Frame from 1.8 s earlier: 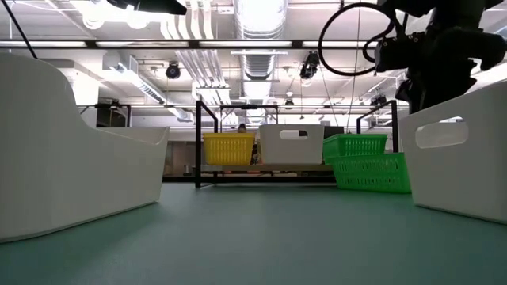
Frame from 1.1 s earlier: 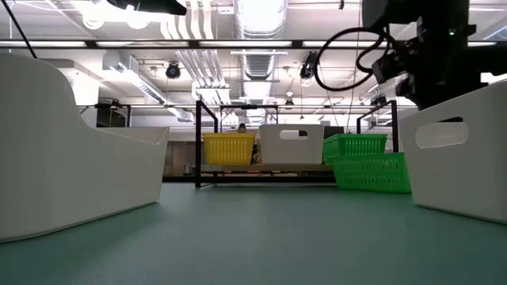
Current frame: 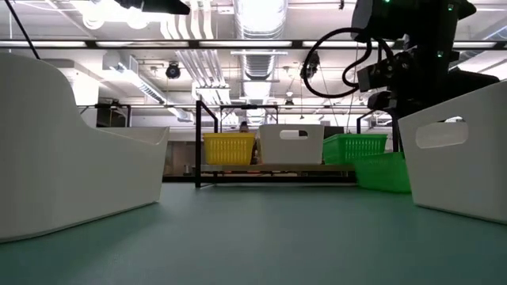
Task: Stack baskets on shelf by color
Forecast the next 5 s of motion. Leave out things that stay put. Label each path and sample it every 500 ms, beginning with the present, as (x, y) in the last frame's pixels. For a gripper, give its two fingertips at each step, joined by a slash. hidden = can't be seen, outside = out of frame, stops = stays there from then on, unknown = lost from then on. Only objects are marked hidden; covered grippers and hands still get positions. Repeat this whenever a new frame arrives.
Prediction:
green slotted basket: (398, 172) (383, 127) (363, 85) (342, 110) (350, 122) (354, 124) (355, 133) (356, 146) stops
robot's right gripper: (401, 150)/(400, 150) (376, 90)/(376, 90) (353, 59)/(353, 59) (331, 88)/(331, 88) (337, 105)/(337, 105) (338, 107)/(337, 106) (336, 100)/(336, 100) (337, 101)/(337, 101) (328, 73)/(328, 73) (364, 48)/(364, 48) (401, 41)/(394, 56)

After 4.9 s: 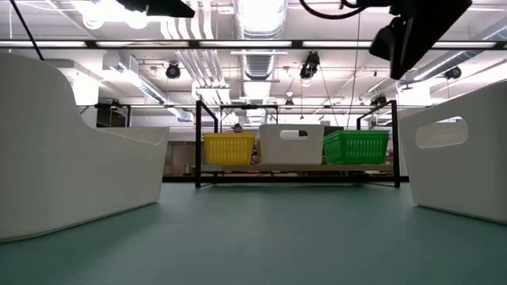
white plastic bin: (483, 153) (483, 153) (483, 153) (483, 153) (467, 149) (437, 124) (391, 79) (324, 38) (295, 64) (291, 92) (290, 102)
robot's right gripper: (401, 48)/(392, 59) outside/(440, 19) (461, 38)/(466, 60) (441, 89)/(449, 102) (431, 113)/(434, 117) (463, 59)/(463, 59) outside outside (294, 41)/(294, 41) (290, 78)/(290, 78) (288, 89)/(288, 89)

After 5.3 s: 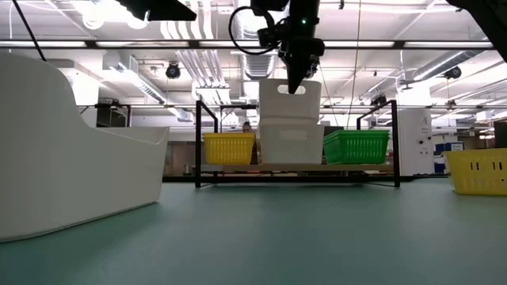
white plastic bin: (290, 107) (289, 109) (292, 117) (292, 126) (292, 133) stops
robot's left gripper: (189, 12)/(194, 16) (189, 12)/(194, 16) (189, 12)/(194, 16) (189, 12)/(194, 16) (189, 12)/(195, 15) (195, 3)/(202, 3) (216, 37)/(225, 36) (235, 28)/(244, 22) (241, 15)/outside (267, 17)/outside (260, 21)/(267, 6)
robot's right gripper: (288, 92)/(288, 92) (286, 93)/(286, 93) (289, 103)/(289, 103) (288, 108)/(288, 108) (299, 74)/(298, 77) (287, 50)/(287, 50) (325, 72)/(325, 72) (336, 85)/(336, 85) (345, 96)/(345, 96) (357, 63)/(357, 63) (466, 104)/(466, 104)

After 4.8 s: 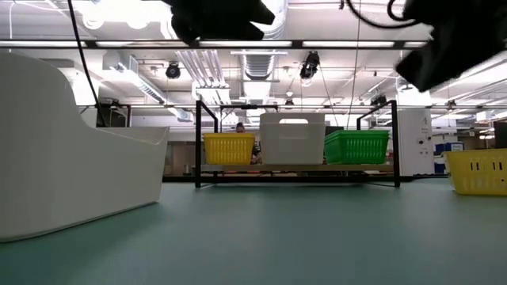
yellow slotted basket: (489, 172) (489, 172) (489, 172) (478, 164) (398, 110) (275, 28) (237, 66) (236, 83) (237, 84) (233, 87) (234, 94)
robot's left gripper: (261, 31)/(270, 14) (257, 12)/outside (251, 6)/(255, 8) outside/(208, 6) outside outside outside outside stops
robot's right gripper: (417, 64)/(417, 64) outside/(505, 118) outside/(501, 148) (501, 166)/(501, 166) (426, 57)/(426, 57) outside (231, 55)/(231, 55) (229, 76)/(229, 76) (230, 78)/(230, 78) (229, 78)/(229, 78) (226, 85)/(226, 85)

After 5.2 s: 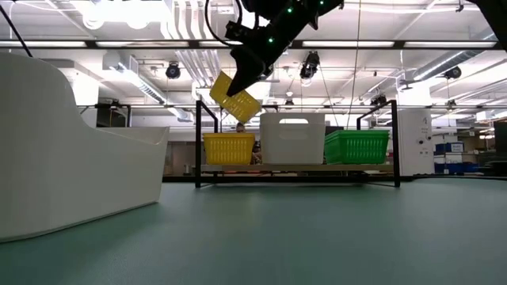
yellow slotted basket: (235, 97) (235, 117) (232, 134) (230, 145) (230, 145) (230, 145) (230, 145) hidden hidden hidden hidden
white plastic bin: (67, 150) (67, 150) (67, 150) (67, 150) (67, 150) (113, 151) (228, 154) (249, 155) (249, 155) (264, 130) (279, 105)
robot's left gripper: outside outside outside outside (161, 17)/(156, 8) outside (67, 113)/(67, 113) (123, 126)/(123, 126) (180, 36)/(180, 36) outside outside
robot's right gripper: (227, 88)/(227, 88) (228, 107)/(229, 107) (225, 90)/(227, 89) (271, 36)/(271, 36) (280, 41)/(280, 41) (282, 48)/(281, 48) (286, 55)/(286, 55) (325, 1)/(300, 17) (300, 74)/(268, 92) (268, 74)/(268, 74) outside

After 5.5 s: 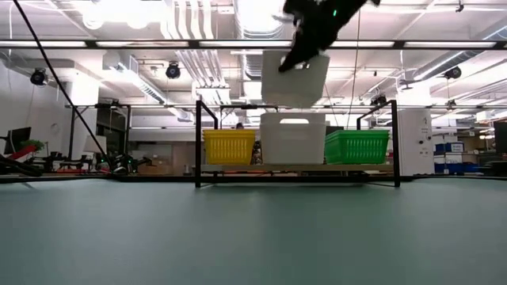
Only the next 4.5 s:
white plastic bin: (294, 79) (292, 107) (292, 122) stops
robot's left gripper: outside outside outside outside outside (127, 12)/(127, 12) (138, 70)/(138, 70) (126, 70)/(126, 70) (111, 62)/(111, 62) (111, 63)/(111, 63)
robot's right gripper: (276, 61)/(276, 61) (274, 95)/(274, 95) (275, 93)/(274, 93) (245, 73)/(246, 73) (243, 73)/(243, 73) (285, 17)/(285, 17) (345, 31)/(345, 31) (383, 31)/(383, 31) (397, 38)/(397, 38) (394, 78)/(394, 78)

